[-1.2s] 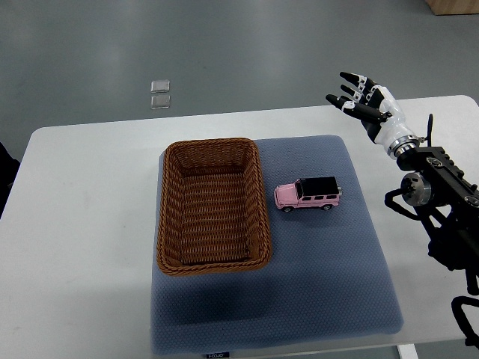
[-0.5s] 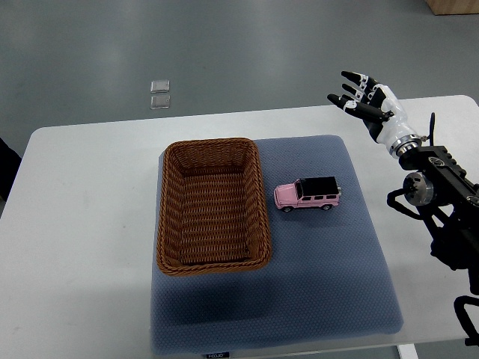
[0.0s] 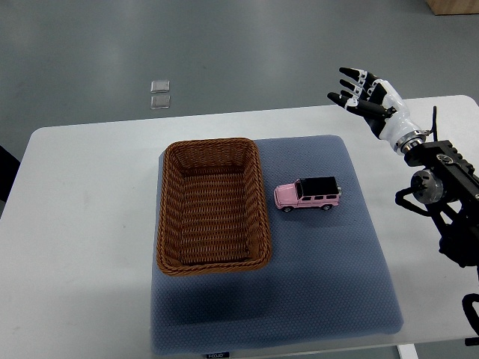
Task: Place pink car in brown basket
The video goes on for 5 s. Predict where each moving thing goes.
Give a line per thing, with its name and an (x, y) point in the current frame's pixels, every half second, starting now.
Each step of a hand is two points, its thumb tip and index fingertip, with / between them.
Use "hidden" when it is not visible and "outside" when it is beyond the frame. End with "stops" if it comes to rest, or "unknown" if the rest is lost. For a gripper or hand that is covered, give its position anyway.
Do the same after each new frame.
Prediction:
pink toy car: (308, 194) (308, 194) (308, 194) (308, 194) (308, 194) (311, 196) (295, 192) (264, 184) (234, 177) (218, 180) (210, 186)
white and black robot hand: (329, 95)/(340, 70) (322, 113)/(327, 82) (311, 167)/(299, 131) (317, 206)/(295, 176) (317, 211)/(295, 183) (317, 212)/(297, 188) (299, 207)/(280, 185) (269, 197)/(249, 177) (238, 188)/(219, 169) (246, 165)/(232, 141) (275, 131)/(272, 96)

